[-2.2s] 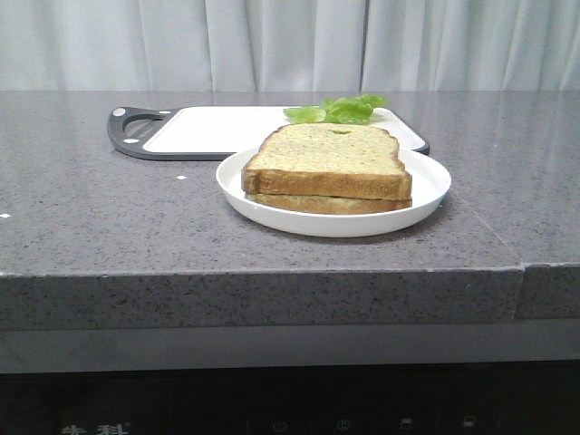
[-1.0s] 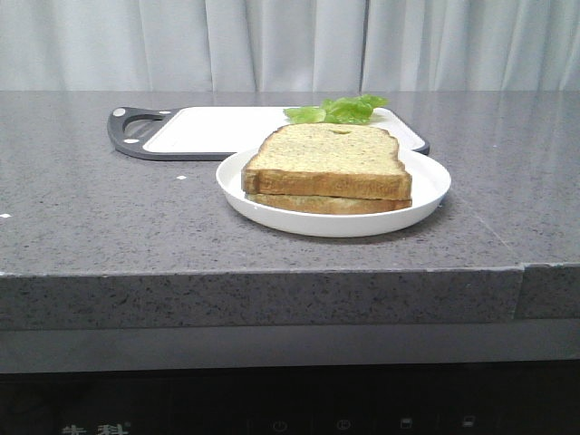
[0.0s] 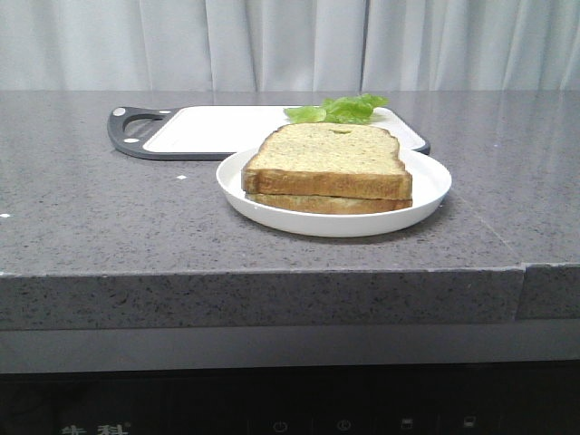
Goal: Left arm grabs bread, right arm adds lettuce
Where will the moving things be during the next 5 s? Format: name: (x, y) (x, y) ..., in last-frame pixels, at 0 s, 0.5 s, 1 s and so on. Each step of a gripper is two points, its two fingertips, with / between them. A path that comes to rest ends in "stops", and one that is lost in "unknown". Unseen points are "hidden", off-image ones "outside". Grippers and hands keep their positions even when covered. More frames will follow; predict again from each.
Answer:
thick slice of bread: (327, 160) (327, 160) (327, 160) (329, 161) (334, 162) (338, 162) (331, 153) (284, 98) (161, 33) (31, 26) (20, 27)
round white plate: (333, 188) (333, 188) (333, 188) (335, 189) (340, 190) (345, 190) stops
slice of bread: (329, 179) (329, 179) (329, 179) (331, 180) (335, 180) (340, 180) stops
left gripper: outside outside outside (187, 96)/(283, 81) (233, 127)/(303, 120) (273, 153)/(315, 150) (280, 138)/(297, 129) (269, 107)/(285, 98) outside outside outside

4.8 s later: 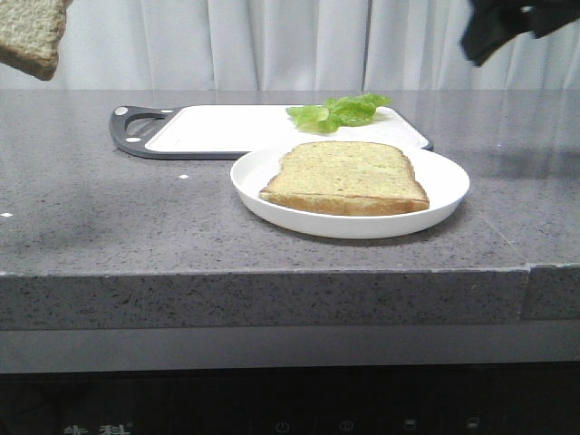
thick slice of bread: (20, 27) (20, 27) (20, 34) (20, 35) (20, 36) (20, 38) (20, 38) (20, 38) (20, 38) (20, 38) (79, 30)
green lettuce leaf: (337, 112) (337, 112) (337, 112) (339, 90) (345, 49) (355, 59) (344, 122) (340, 152) stops
right gripper: (475, 63)/(466, 48) (382, 97)/(373, 87) (361, 122)/(354, 110) (380, 101)/(372, 91) (391, 62)/(381, 51) (420, 74)/(405, 57) (416, 139)/(398, 118) (404, 165)/(384, 142) (401, 134)/(377, 109) (445, 32)/(431, 19) outside

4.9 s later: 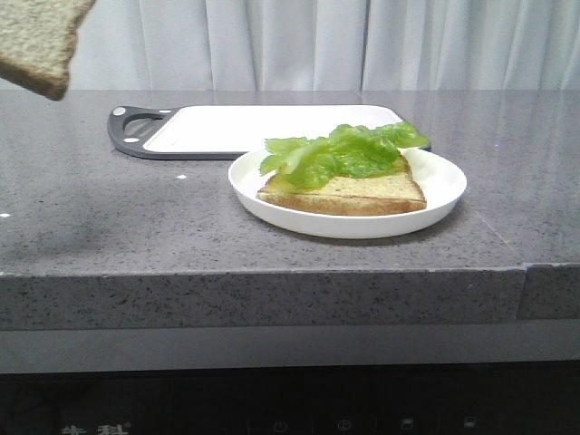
thick slice of bread: (27, 36) (286, 9) (364, 122) (352, 126) (339, 129) stops
left gripper: outside outside (313, 95)/(326, 80) (260, 78)/(288, 51) (208, 62)/(251, 22) outside outside outside outside outside outside

